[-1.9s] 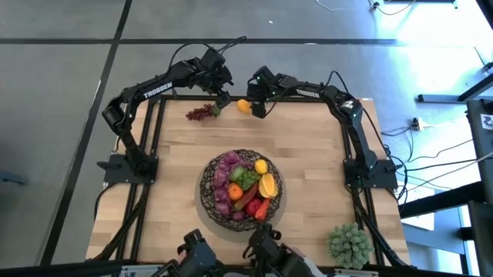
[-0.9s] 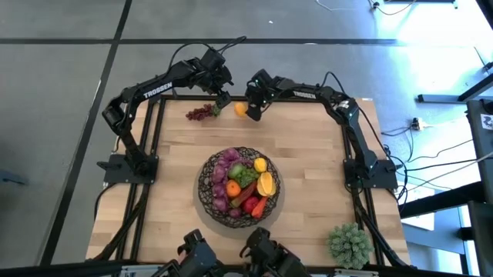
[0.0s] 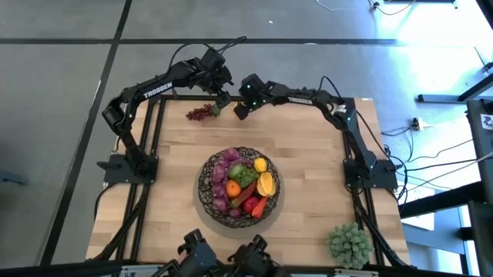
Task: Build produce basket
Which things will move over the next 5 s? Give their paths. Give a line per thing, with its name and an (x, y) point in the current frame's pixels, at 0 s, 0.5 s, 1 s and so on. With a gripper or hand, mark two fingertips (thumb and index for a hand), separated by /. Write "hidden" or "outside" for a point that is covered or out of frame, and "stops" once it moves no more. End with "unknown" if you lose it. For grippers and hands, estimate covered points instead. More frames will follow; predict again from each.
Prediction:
yellow-orange mango: (239, 108) (233, 106) (228, 107) (225, 106) (224, 106) (226, 106) (226, 107) (226, 108) (223, 109) (219, 109) (216, 109)
hand on the left: outside outside outside outside (184, 237)/(194, 229) (196, 232)/(206, 222) (197, 234)/(209, 223) (196, 239)/(209, 228) (194, 241)/(206, 230) (190, 239)/(202, 229) (187, 237)/(198, 229)
robot's left gripper: (224, 86)/(230, 97) (226, 88)/(232, 99) (222, 91)/(227, 102) (217, 95)/(220, 106) (226, 99)/(220, 109) (232, 99)/(224, 109) (233, 100)/(226, 111) (229, 102)/(224, 113) (227, 110)/(221, 120) (228, 101)/(222, 111) (221, 105)/(213, 114)
robot's right gripper: (237, 110)/(243, 104) (235, 113)/(242, 107) (233, 110)/(238, 103) (233, 96)/(239, 90) (245, 90)/(250, 84) stops

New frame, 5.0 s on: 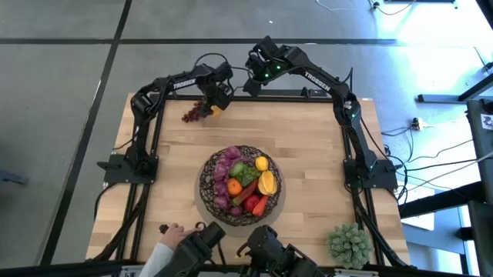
yellow-orange mango: (216, 109) (215, 109) (215, 109) (215, 110) (215, 109) (213, 108) (216, 114) (224, 130) (232, 146) (239, 154) (247, 161)
hand on the left: (187, 237)/(198, 229) (180, 247)/(190, 235) outside outside outside outside outside outside outside outside outside
robot's left gripper: (221, 105)/(213, 114) (215, 103)/(219, 113) (213, 103)/(225, 107) (209, 110)/(221, 112) (211, 108)/(222, 111) (213, 108)/(220, 110) (215, 107)/(221, 111) (220, 111)/(225, 118) (230, 143)/(230, 152) (245, 163)/(245, 171) (249, 165)/(249, 173)
robot's right gripper: (244, 90)/(249, 84) (244, 90)/(249, 83) (243, 89)/(248, 83) (242, 88)/(247, 82) (242, 88)/(247, 82) (242, 88)/(247, 82) (248, 85)/(252, 76) (261, 94)/(262, 83) (269, 121)/(265, 110) (285, 130)/(279, 118) (290, 130)/(283, 118)

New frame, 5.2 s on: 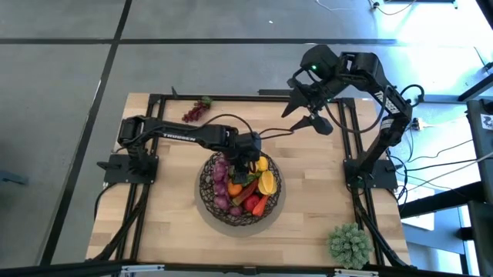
robot's left gripper: (249, 164)/(249, 173) (249, 163)/(249, 172) (250, 166)/(250, 174) (249, 166)/(249, 176) (248, 165)/(248, 175) (249, 165)/(249, 175) (250, 163)/(250, 175) (252, 157)/(252, 170) (237, 128)/(244, 141) (207, 94)/(215, 105) (191, 93)/(199, 101)
robot's right gripper: (290, 130)/(283, 118) (290, 130)/(283, 118) (290, 130)/(283, 118) (290, 130)/(283, 118) (290, 130)/(283, 118) (287, 128)/(280, 115) (286, 128)/(279, 115) (286, 128)/(280, 115) (286, 128)/(279, 115) (277, 107)/(276, 93) (271, 99)/(271, 86)

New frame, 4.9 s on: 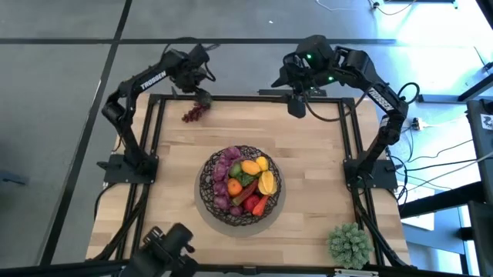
red grape bunch: (197, 110) (197, 110) (197, 110) (198, 110) (200, 110) (202, 109) (206, 107) (228, 138) (247, 184) (245, 200) (244, 210)
robot's left gripper: (190, 91)/(199, 99) (193, 104)/(199, 112) (196, 108)/(202, 116) (196, 106)/(200, 116) (201, 109)/(202, 115) (202, 106)/(202, 106) (201, 100)/(201, 100) (223, 137)/(223, 137) (240, 184)/(240, 184) (236, 213)/(236, 213) (240, 209)/(240, 209)
robot's right gripper: (273, 101)/(272, 87) (268, 98)/(268, 85) (268, 95)/(269, 82) (268, 94)/(269, 81) (268, 94)/(269, 81) (269, 95)/(270, 82) (274, 102)/(273, 89) (279, 110)/(275, 97) (285, 119)/(279, 106) stops

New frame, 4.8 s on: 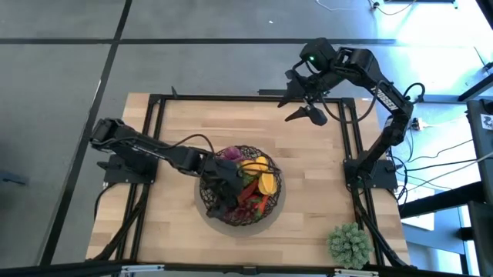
robot's left gripper: (238, 210)/(238, 210) (240, 209)/(240, 210) (243, 208)/(242, 209) (243, 206)/(242, 211) (234, 202)/(232, 207) (228, 159)/(227, 164) (221, 144)/(221, 149) (207, 136)/(207, 137) (202, 136)/(202, 136) (205, 145)/(205, 145) (208, 152)/(208, 152)
robot's right gripper: (285, 120)/(279, 108) (286, 121)/(279, 108) (286, 121)/(279, 108) (286, 121)/(279, 108) (289, 121)/(282, 109) (291, 116)/(286, 105) (287, 118)/(285, 107) (274, 107)/(274, 107) (269, 119)/(269, 119) (261, 129)/(261, 129) (251, 141)/(251, 141)

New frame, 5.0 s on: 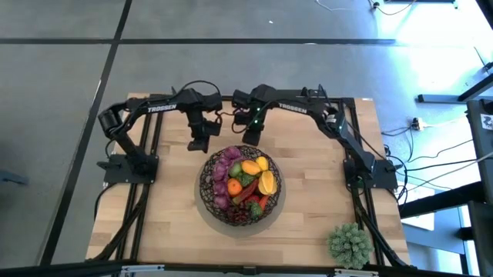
yellow-orange mango: (250, 167) (250, 172) (253, 182) stops
red grape bunch: (245, 212) (243, 218) (237, 228) stops
black wire produce basket: (240, 185) (240, 191) (240, 199) stops
robot's left gripper: (208, 152)/(208, 152) (204, 164)/(204, 164) (203, 171)/(203, 171) (194, 157)/(194, 157) (184, 144)/(184, 144) (163, 133)/(163, 133) (154, 133)/(154, 133) (156, 130)/(156, 130) (155, 125)/(155, 125) (178, 130)/(178, 130) (191, 138)/(191, 138)
robot's right gripper: (251, 141)/(251, 141) (249, 152)/(249, 152) (258, 162)/(258, 162) (256, 152)/(256, 152) (270, 133)/(270, 133) (298, 115)/(298, 115) (315, 119)/(315, 119) (329, 131)/(329, 131) (340, 141)/(340, 141) (327, 144)/(327, 144) (313, 151)/(313, 151)

